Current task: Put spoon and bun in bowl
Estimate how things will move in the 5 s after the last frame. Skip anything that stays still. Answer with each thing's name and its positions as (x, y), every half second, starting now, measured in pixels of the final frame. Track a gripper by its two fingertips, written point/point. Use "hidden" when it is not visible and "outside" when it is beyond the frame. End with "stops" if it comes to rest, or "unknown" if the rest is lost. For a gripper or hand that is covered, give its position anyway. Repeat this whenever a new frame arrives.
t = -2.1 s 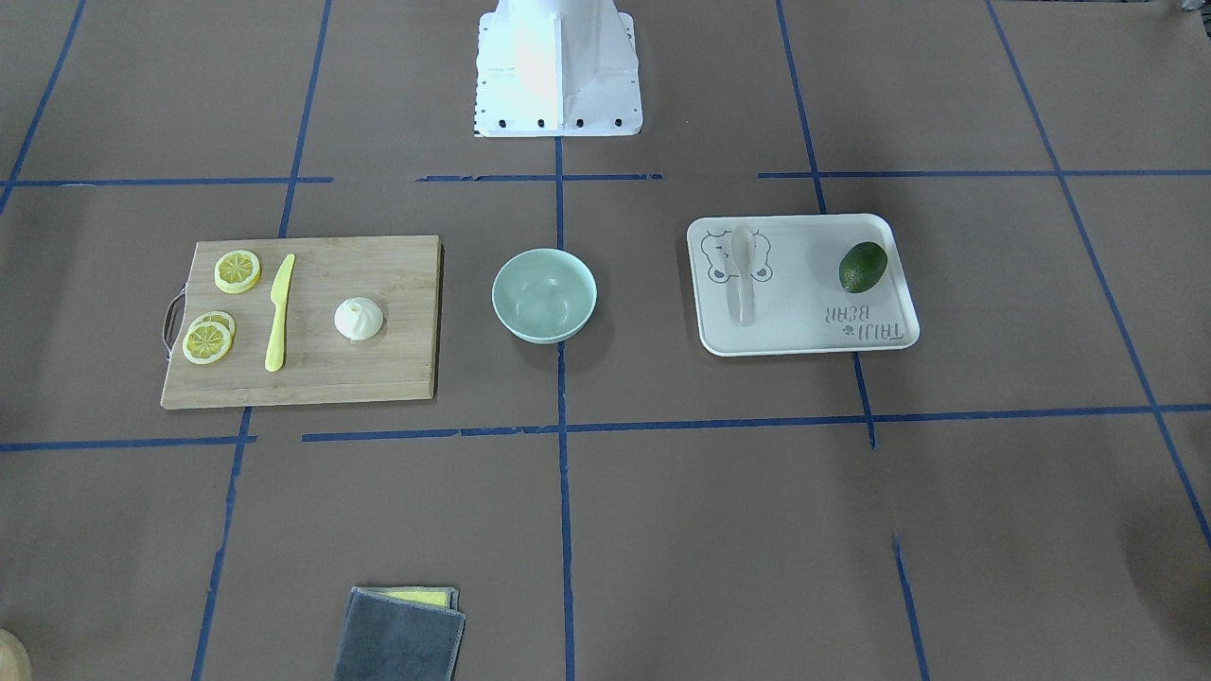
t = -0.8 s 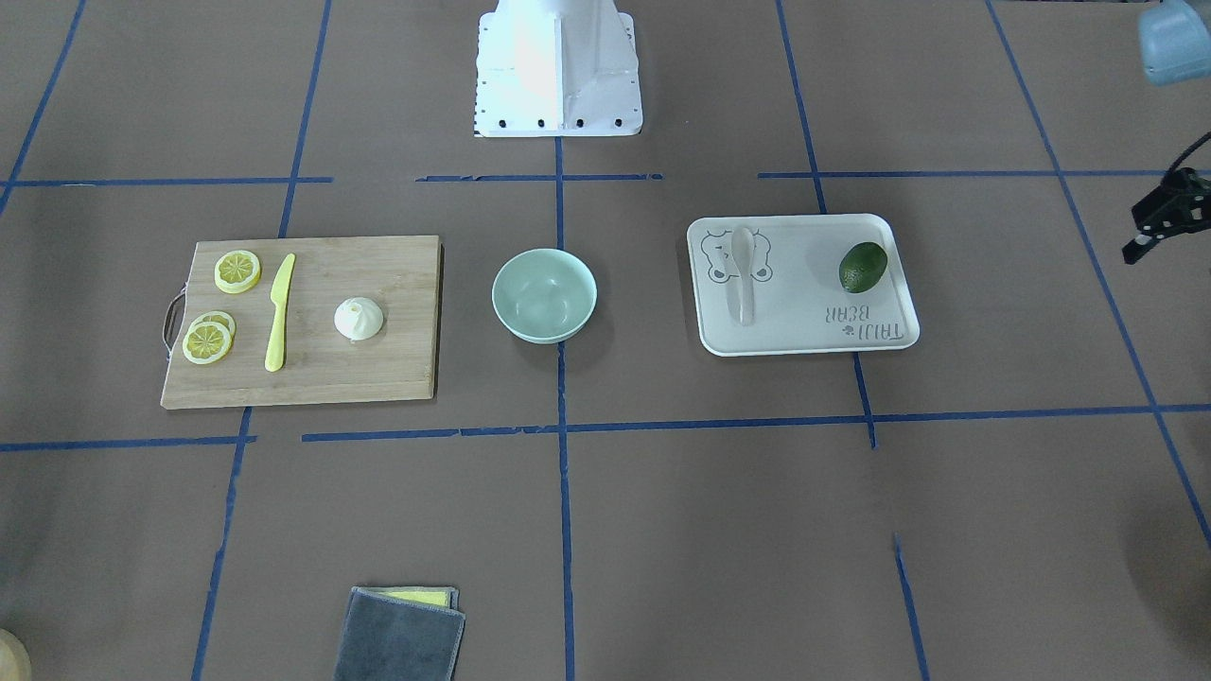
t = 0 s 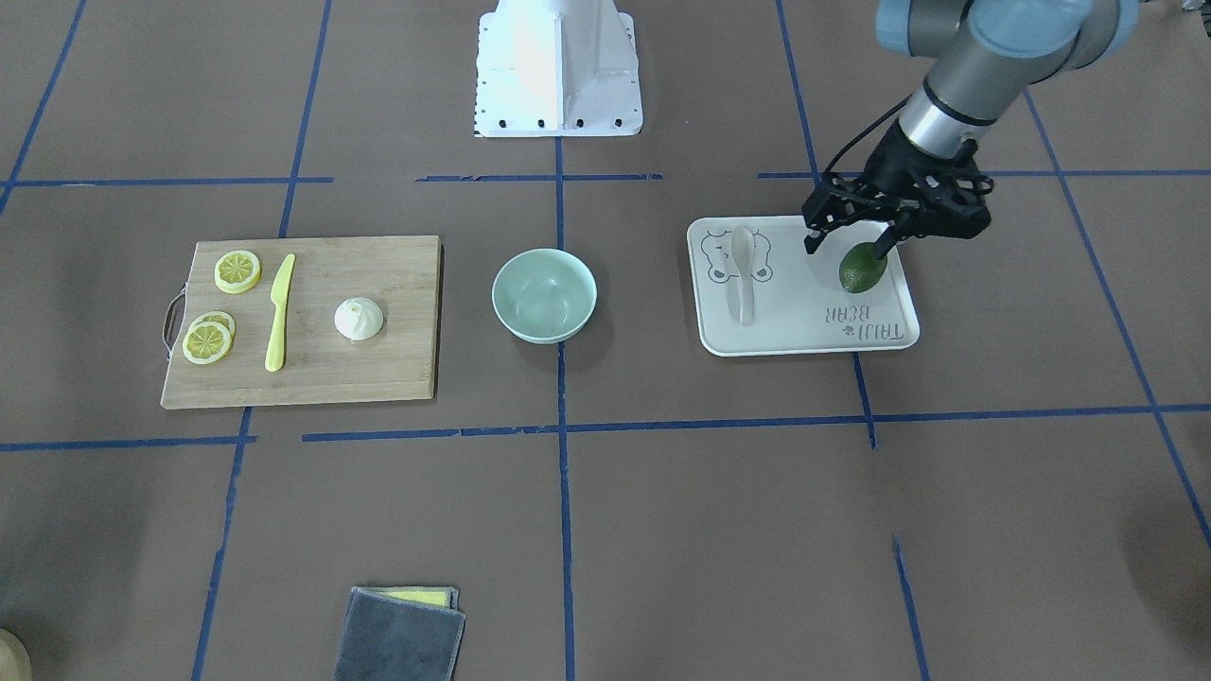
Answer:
white spoon: (742, 274) (742, 274) (742, 274) (742, 274) (742, 274) (743, 274) (717, 280) (664, 290) (612, 300) (574, 297) (540, 289)
robot's left gripper: (875, 255)/(812, 249) (800, 281)/(744, 283) (785, 289)/(735, 292) (772, 286)/(728, 287) (761, 285)/(726, 286) (749, 287)/(739, 287) (761, 280)/(750, 281) (720, 286)/(709, 287) (625, 309)/(615, 312) (586, 322)/(575, 325) (548, 303)/(537, 305)
robot's right gripper: outside (20, 304)/outside (71, 297)/outside (80, 297)/(2, 303) (80, 298)/(2, 304) (84, 299)/(5, 304) (123, 301)/(45, 306) (217, 317)/(140, 321) (329, 323)/(259, 324) (370, 311)/(302, 314) (381, 321)/(314, 323)

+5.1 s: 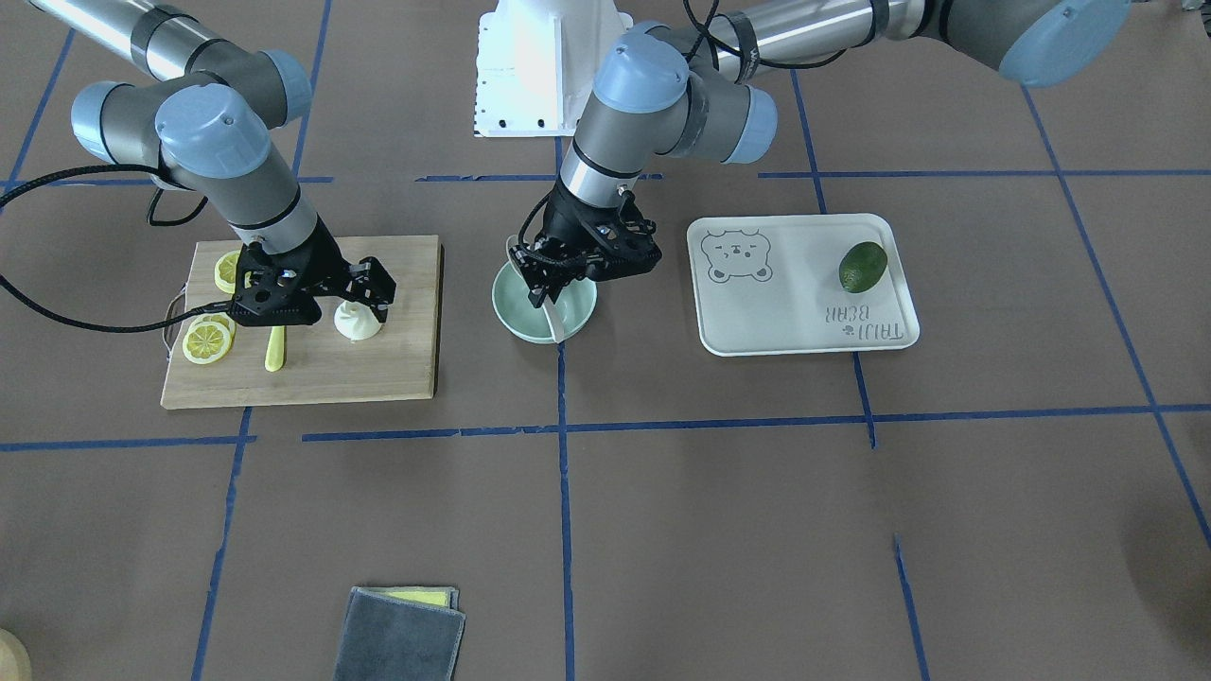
white spoon: (536, 288) (540, 296) (545, 305) (545, 311) (545, 317) stops
white bun: (358, 318) (358, 318) (358, 318) (361, 318) (365, 318) (369, 317) (391, 313) (465, 301) (525, 292) (557, 290) (559, 289)
robot's left gripper: (546, 302)/(536, 304) (545, 302)/(534, 304) (558, 320)/(548, 322) (562, 326)/(551, 328) (569, 324)/(542, 330) (591, 318)/(533, 329) (654, 308)/(593, 315) (766, 311)/(697, 314) (916, 327)/(838, 329) (1046, 333)/(962, 330) (1208, 310)/(1116, 301)
robot's right gripper: (381, 322)/(314, 324) (383, 326)/(327, 327) (385, 326)/(332, 328) (364, 329)/(357, 329) (363, 329)/(358, 329) (356, 329)/(352, 329) (379, 325)/(376, 326) (475, 310)/(472, 311) (541, 299)/(537, 300) (564, 293)/(526, 298) (538, 281)/(465, 288)

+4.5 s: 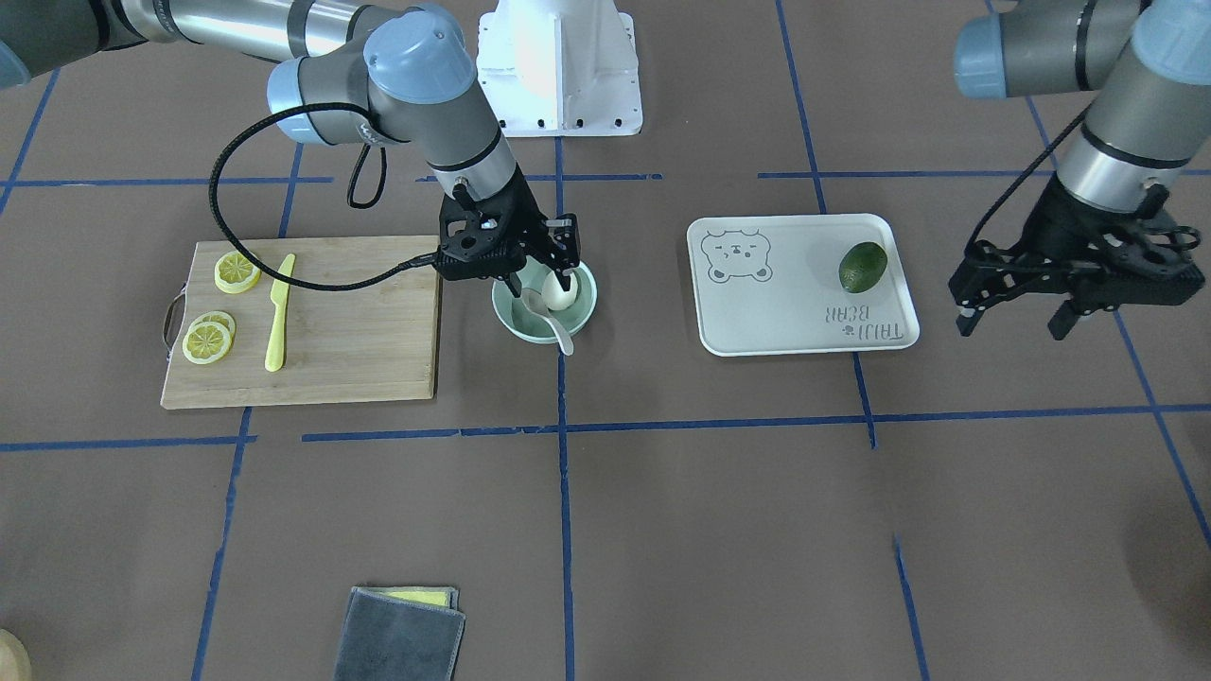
robot's left gripper: (1054, 332)/(969, 329) outside/(1124, 300) outside outside outside stops
robot's right gripper: (565, 292)/(524, 297) (533, 280)/(459, 288) (336, 303)/(249, 318) (86, 318)/outside outside outside outside outside outside stops

